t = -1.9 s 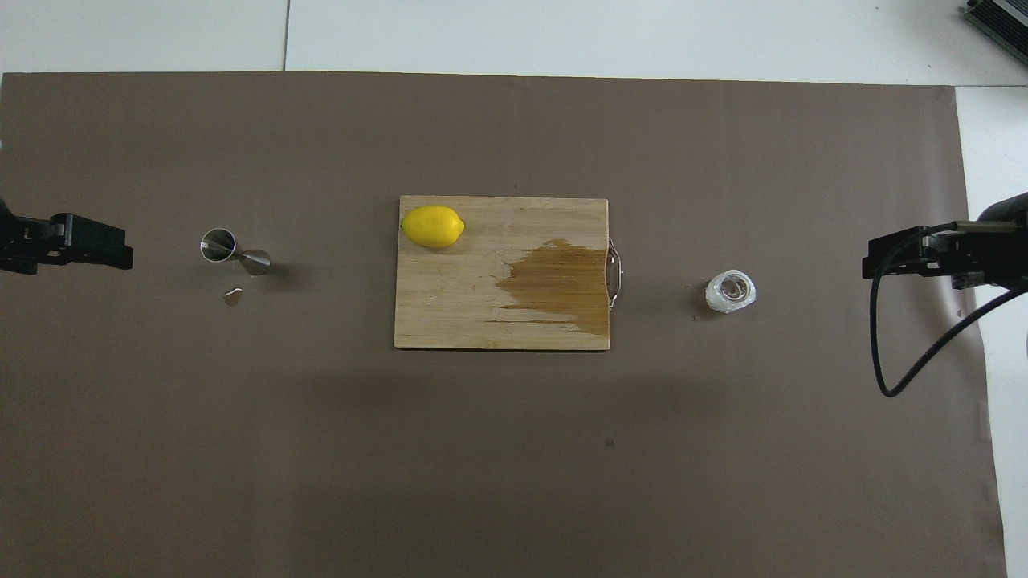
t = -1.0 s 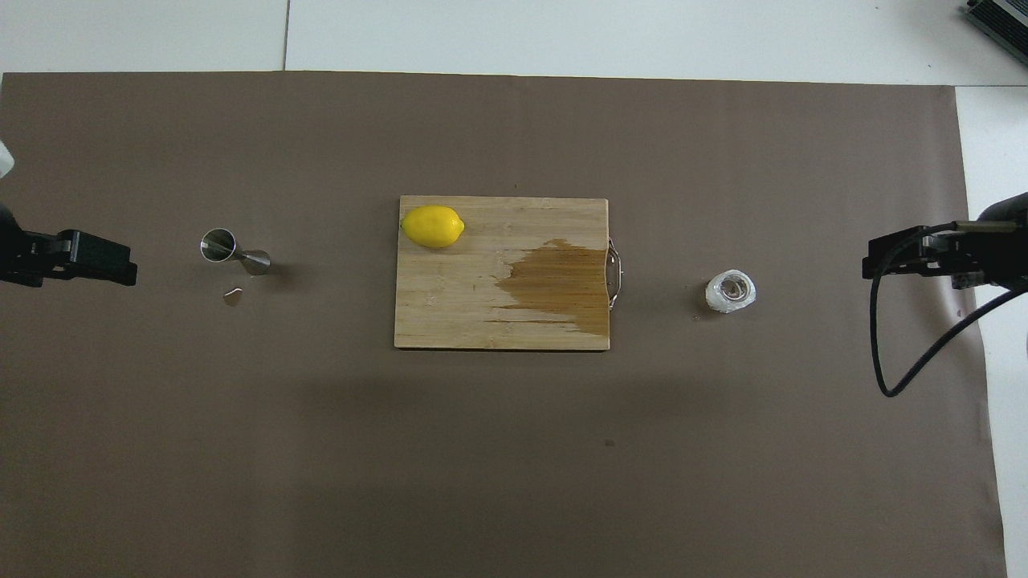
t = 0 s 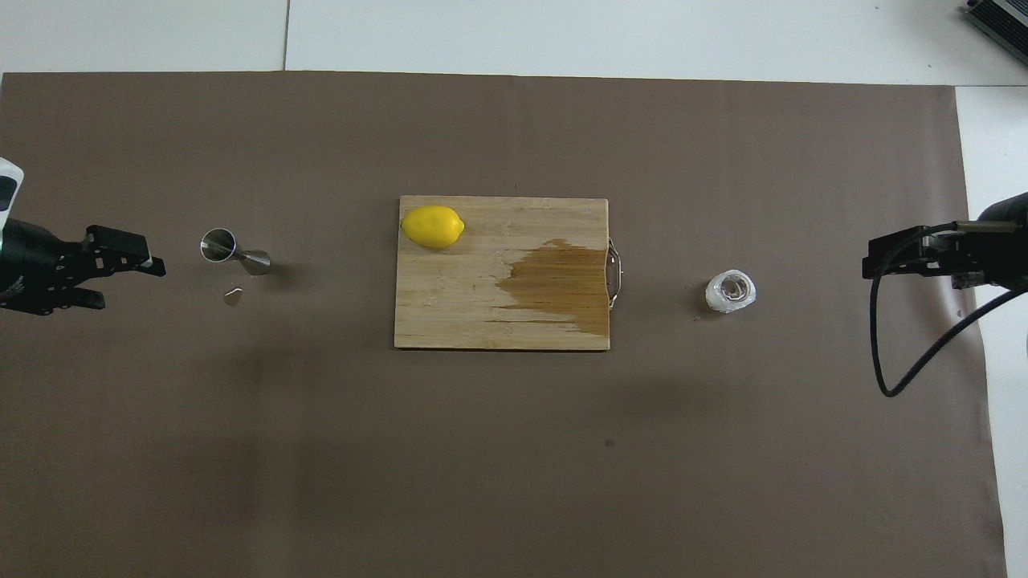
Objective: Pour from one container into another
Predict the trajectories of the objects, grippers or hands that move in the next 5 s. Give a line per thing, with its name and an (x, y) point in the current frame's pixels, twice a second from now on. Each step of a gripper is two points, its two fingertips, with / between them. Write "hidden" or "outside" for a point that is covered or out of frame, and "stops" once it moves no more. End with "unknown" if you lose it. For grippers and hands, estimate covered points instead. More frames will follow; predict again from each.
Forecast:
steel jigger: (233, 252) (233, 252) (233, 252) (233, 252) (233, 252) (233, 252) (233, 252) (235, 254) (236, 255) (239, 249) (287, 227)
robot's left gripper: (185, 258)/(146, 306) (178, 229)/(179, 296) (167, 231)/(194, 290) (192, 240)/(222, 288) (201, 229)/(233, 277) (199, 230)/(232, 276) (208, 231)/(238, 273) (217, 235)/(238, 264) (221, 238)/(237, 261) (219, 234)/(236, 257) (254, 211)/(270, 236)

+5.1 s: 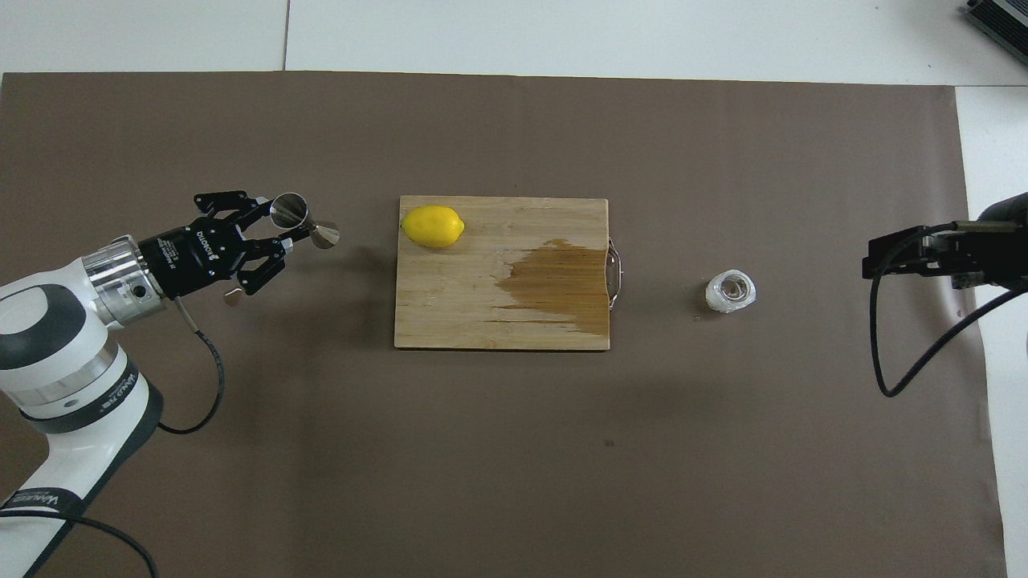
steel jigger: (304, 220) (385, 195) (456, 206) (531, 223) (552, 238) (561, 252) (561, 256) (559, 257) (555, 257) stops
robot's left gripper: (284, 202)/(299, 228) (375, 174)/(395, 198) (481, 194)/(505, 216) (525, 206)/(548, 228) (554, 230)/(575, 252) (554, 237)/(574, 259) (550, 242)/(568, 262) (549, 241)/(566, 261) (547, 240)/(565, 261) (539, 234)/(567, 266) (534, 219)/(576, 266)

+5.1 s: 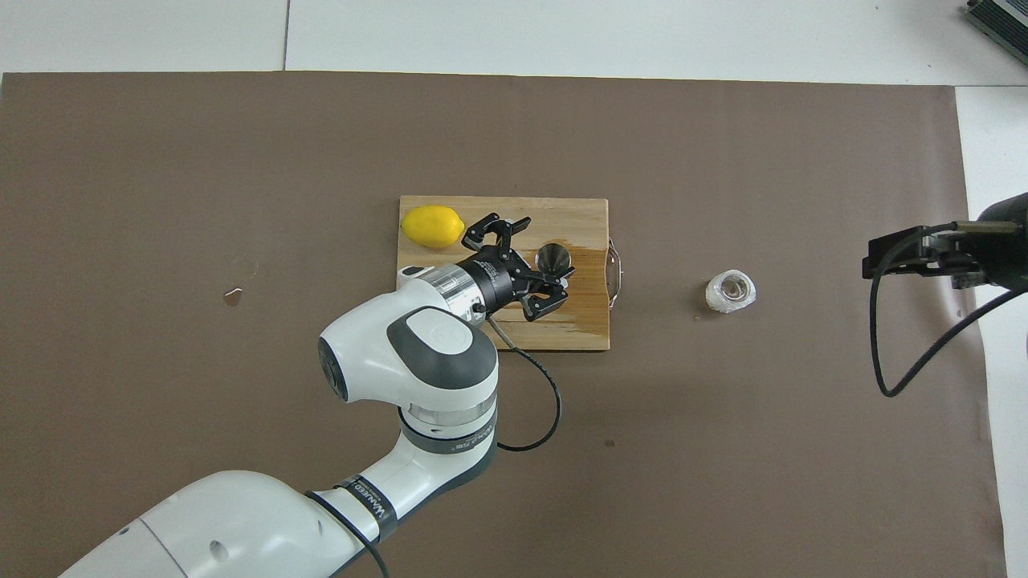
small clear glass: (729, 291) (729, 291) (729, 291) (729, 291) (729, 291) (729, 291) (729, 291) (729, 291) (729, 291) (722, 288) (654, 246)
robot's left gripper: (537, 217)/(581, 265) (526, 190)/(571, 243) (495, 144)/(529, 207) (472, 149)/(490, 218) (427, 182)/(412, 248) (363, 174)/(328, 233) (290, 193)/(226, 222) (236, 210)/(159, 217) (185, 233)/(98, 239) (154, 266)/(63, 263) (159, 271)/(73, 271)
robot's right gripper: (953, 276)/(868, 267) (956, 282)/(871, 272) (988, 287)/(903, 285) (936, 238)/(880, 280) (823, 243)/(809, 299) (750, 253)/(751, 309) (720, 263)/(724, 317) (718, 265)/(722, 318) (718, 273)/(720, 309) (694, 262)/(695, 292) (648, 240)/(644, 271)

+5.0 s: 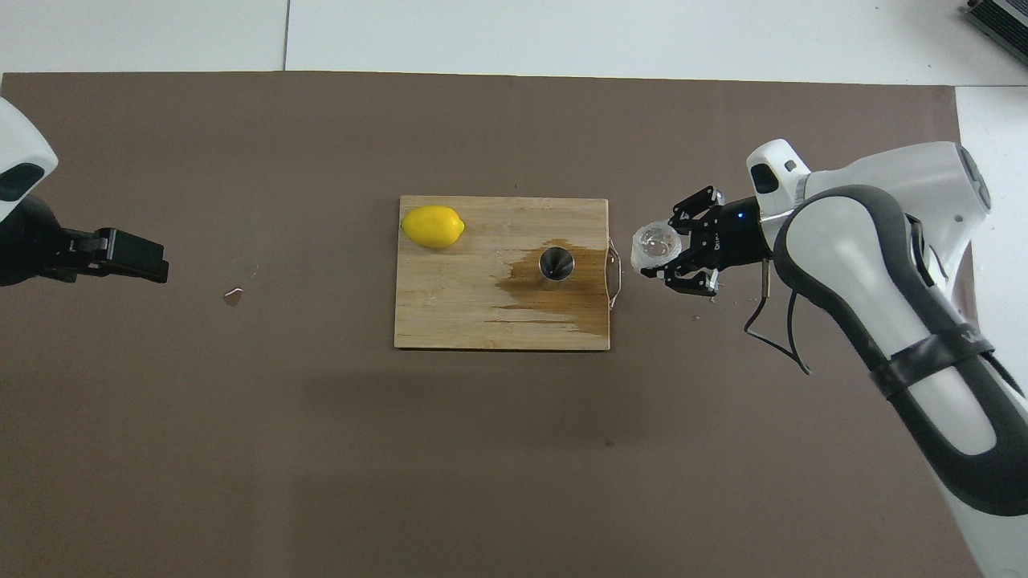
small clear glass: (655, 246) (617, 249) (579, 252) (587, 251) (584, 251) (581, 252) (578, 254) (575, 255) (574, 252) (575, 254) (578, 262)
robot's left gripper: (160, 271)/(74, 271) (146, 280)/(57, 281) (147, 289)/(58, 289) (140, 293)/(50, 294) stops
robot's right gripper: (649, 240)/(646, 271) (621, 244)/(614, 275) (589, 244)/(581, 277) (603, 239)/(596, 273) (598, 241)/(592, 274) (595, 241)/(590, 275) (590, 243)/(585, 277) (588, 243)/(583, 278) (587, 238)/(582, 273) (596, 241)/(593, 276) (592, 245)/(590, 280)

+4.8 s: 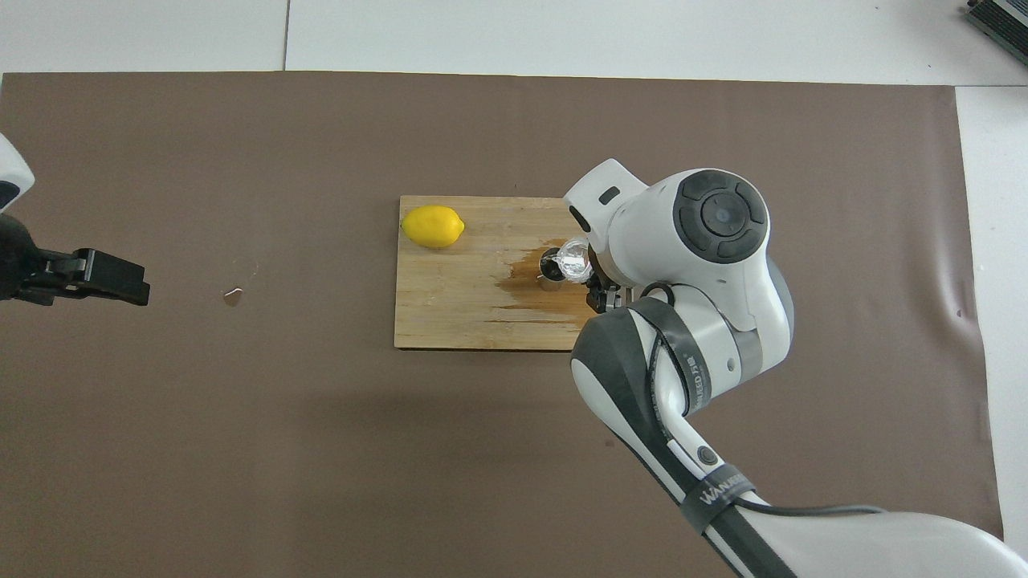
small clear glass: (577, 260) (579, 264) (581, 265) (584, 263) (589, 257) (619, 245) (668, 245) (689, 258) (710, 271) (723, 279) (723, 279)
robot's right gripper: (591, 244)/(589, 279) (592, 245)/(591, 280) (594, 251)/(592, 285) (603, 247)/(600, 281) (602, 242)/(599, 277) (622, 227)/(619, 262) (677, 240)/(676, 272) (713, 265)/(713, 294) (712, 260)/(712, 302) (737, 253)/(733, 311) (793, 259)/(769, 311)

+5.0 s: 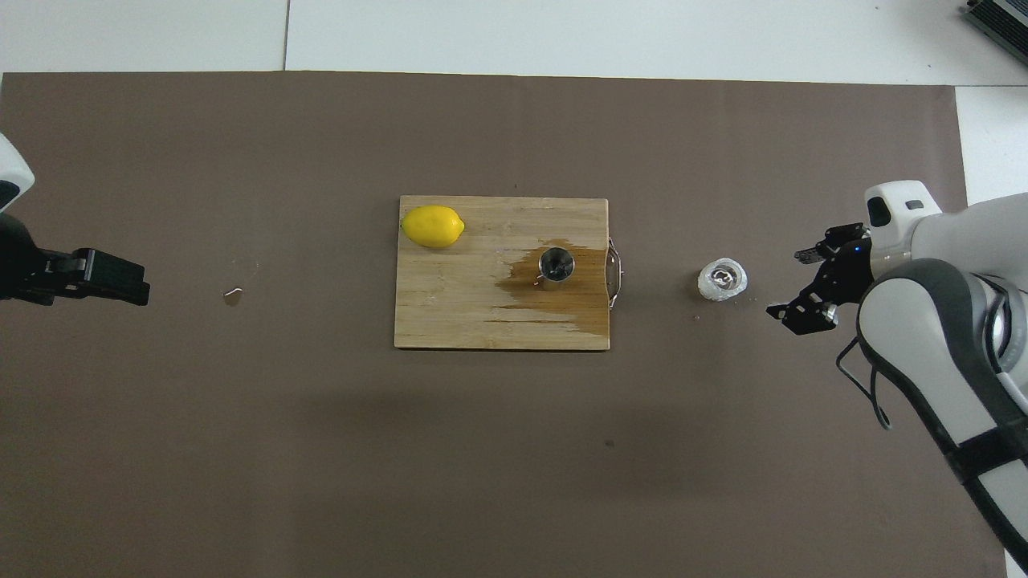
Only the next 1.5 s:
robot's right gripper: (791, 260)/(768, 312) (871, 273)/(813, 301) (947, 274)/(866, 270) (973, 273)/(889, 267)

